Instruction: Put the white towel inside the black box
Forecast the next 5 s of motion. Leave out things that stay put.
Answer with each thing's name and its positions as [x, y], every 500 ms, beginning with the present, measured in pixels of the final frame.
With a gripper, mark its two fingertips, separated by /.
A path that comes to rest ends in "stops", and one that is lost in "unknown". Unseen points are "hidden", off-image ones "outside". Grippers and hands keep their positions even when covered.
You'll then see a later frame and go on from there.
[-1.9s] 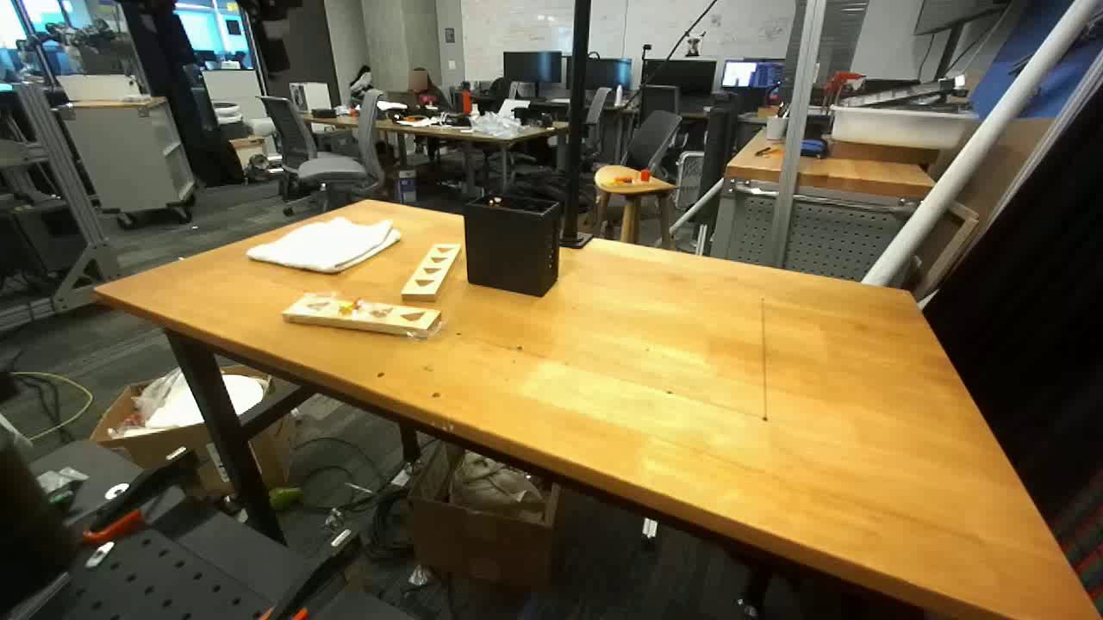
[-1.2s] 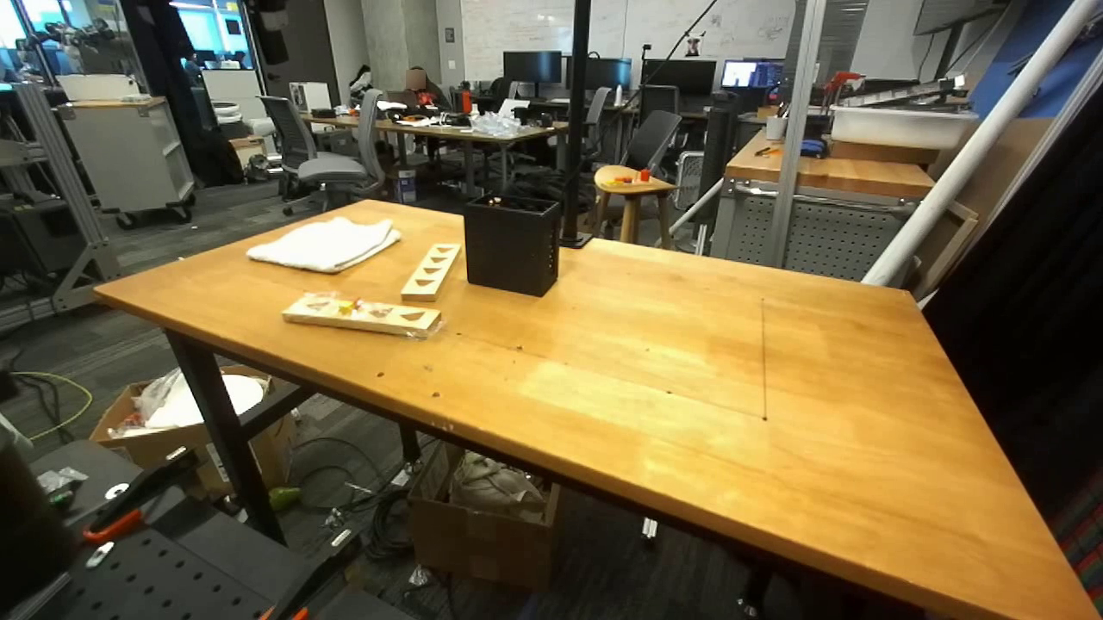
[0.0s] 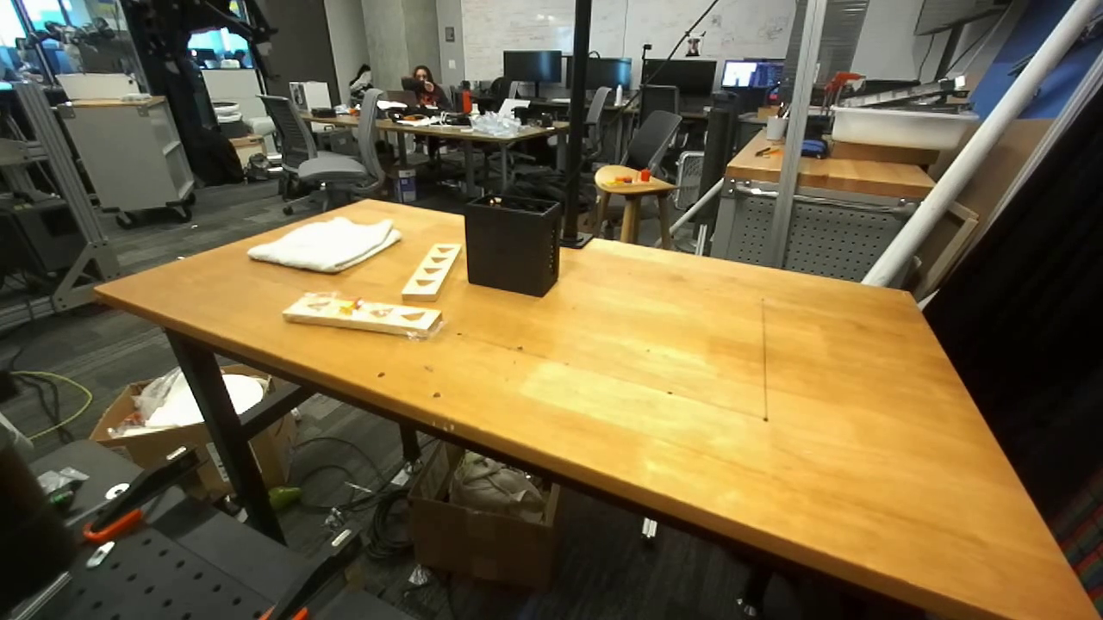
white towel: [326, 245] [326, 245] [326, 245] [326, 245] [326, 245] [323, 246] [313, 243] [309, 239] [301, 224] [324, 179] [367, 139]
gripper: [269, 77]/[203, 91] [299, 94]/[244, 108] [319, 136]/[270, 147] [338, 175]/[291, 186] [344, 220]/[299, 230] [342, 243]/[297, 248] [323, 240]/[299, 242] [307, 219]/[302, 219] [305, 190]/[299, 190] [328, 143]/[322, 144] [369, 97]/[363, 98]

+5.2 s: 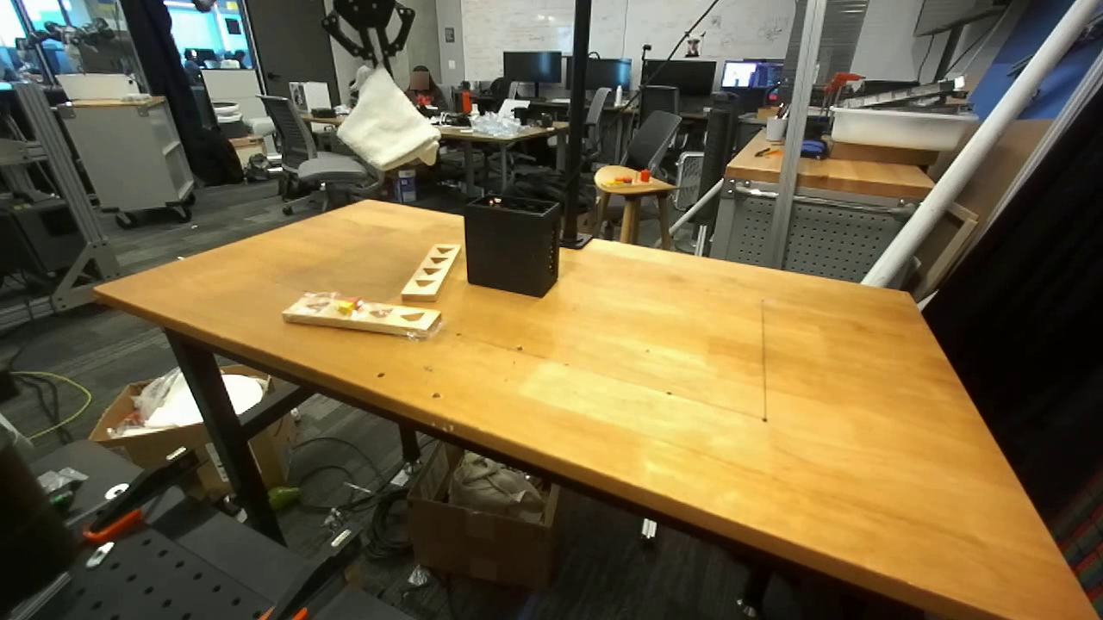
white towel: [386, 124] [445, 114] [483, 139] [491, 167] [500, 195] [508, 221] [508, 226] [508, 227] [506, 221] [502, 212] [496, 210]
gripper: [393, 83]/[387, 84] [451, 71]/[444, 72] [489, 100]/[482, 100] [502, 140]/[495, 141] [514, 169]/[507, 169] [518, 187]/[511, 187] [507, 199]/[501, 199] [506, 204]/[500, 204] [504, 210]/[498, 209] [493, 225]/[487, 224] [494, 215]/[477, 212]

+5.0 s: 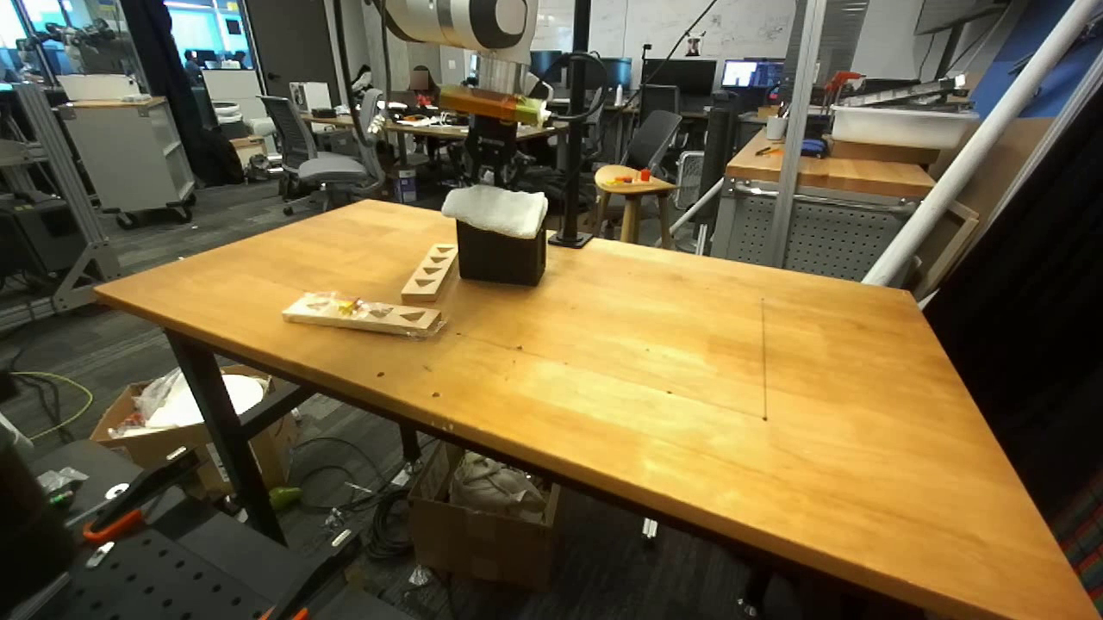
gripper: [494, 215]/[477, 212] [509, 161]/[462, 158] [508, 155]/[453, 153] [512, 183]/[456, 180] [516, 216]/[459, 212] [513, 234]/[457, 229] [517, 215]/[460, 216] [498, 190]/[441, 197] [487, 216]/[430, 223] [487, 217]/[431, 225] [484, 205]/[429, 219]

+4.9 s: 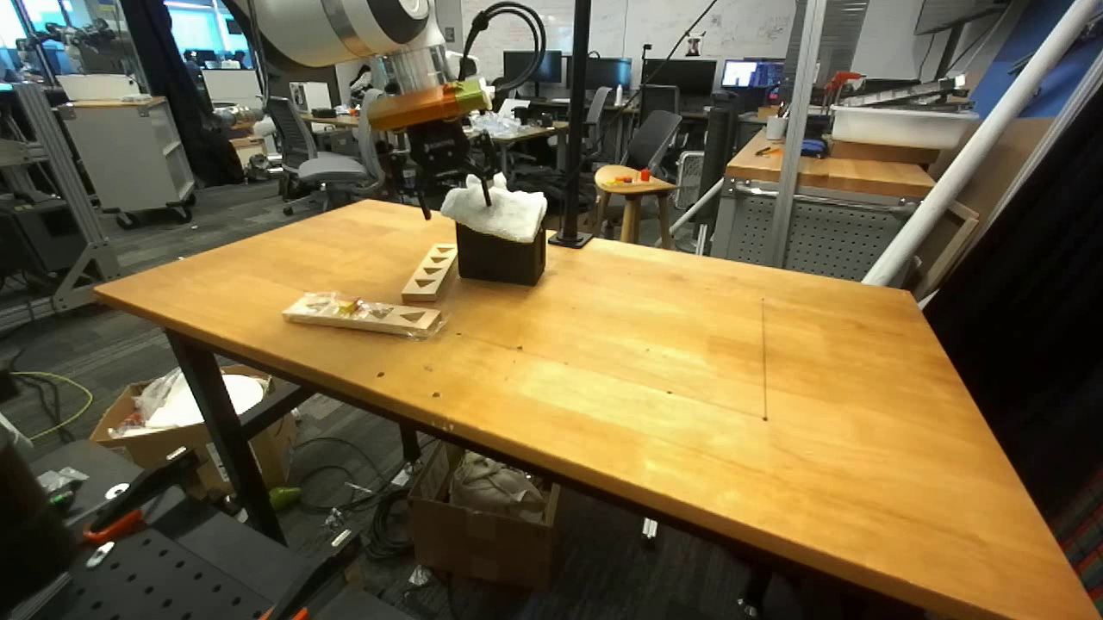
white towel: [495, 210] [495, 210] [495, 210] [499, 210] [507, 212] [507, 211] [508, 206] [505, 192] [502, 175] stops
gripper: [487, 205]/[431, 219] [482, 206]/[427, 222] [494, 206]/[440, 225] [506, 211]/[453, 230] [520, 222]/[476, 238] [510, 233]/[495, 239] [505, 228]/[500, 230] [501, 200]/[497, 202] [500, 175]/[496, 177] [504, 163]/[500, 165] [507, 167]/[503, 169]

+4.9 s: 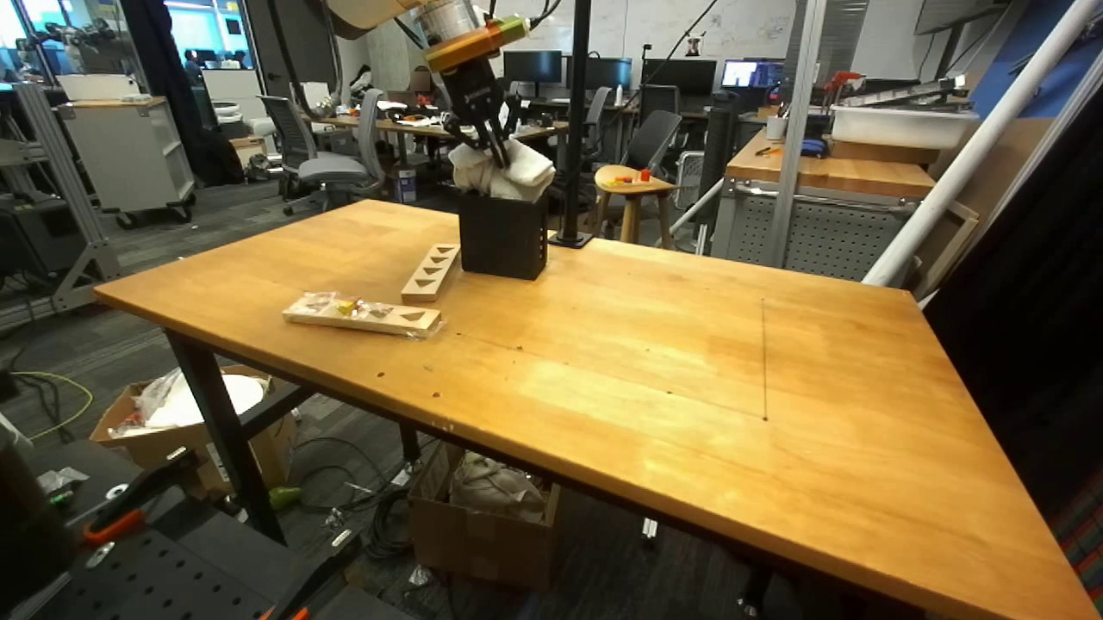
gripper: [507, 166]/[503, 168] [503, 181]/[499, 182] [512, 189]/[507, 190] [512, 195]/[507, 196] [506, 202]/[502, 202] [504, 207]/[499, 208] [507, 208]/[496, 208] [524, 170]/[484, 174] [520, 138]/[476, 145] [496, 146]/[483, 148] [489, 151]/[489, 151]

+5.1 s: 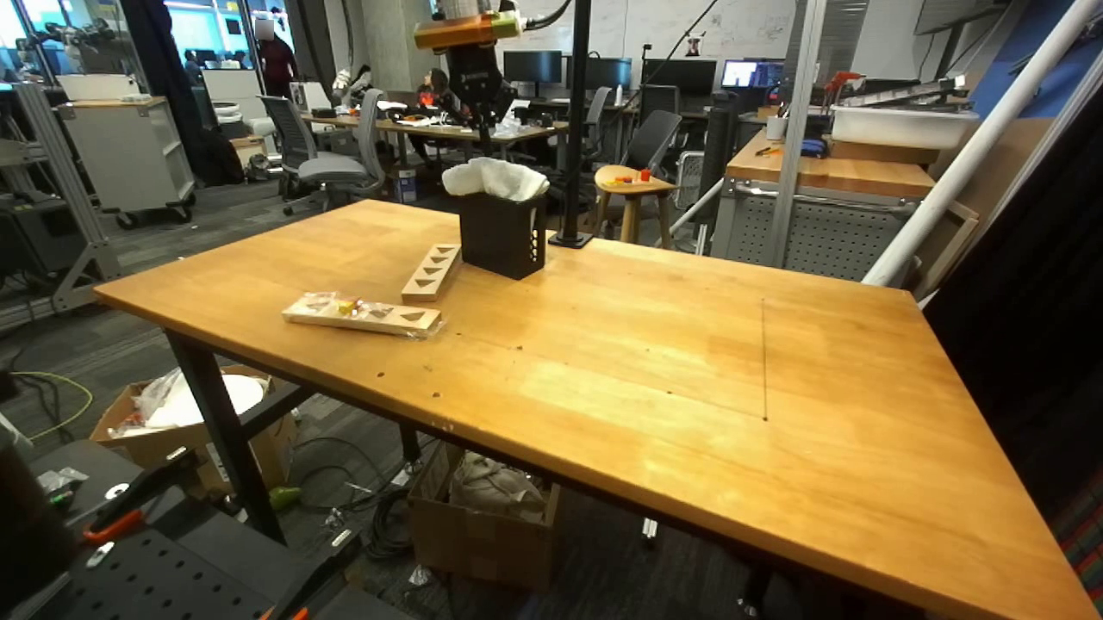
white towel: [496, 183] [495, 186] [496, 192] [496, 197] [495, 201] [490, 206] [479, 213] stops
gripper: [490, 152]/[490, 152] [488, 165]/[487, 165] [494, 184]/[493, 184] [500, 199]/[500, 199] [498, 207]/[497, 207] [491, 219]/[490, 219] [484, 238]/[483, 238] [483, 243]/[482, 243] [493, 210]/[492, 210] [493, 158]/[492, 158] [478, 169]/[477, 169]

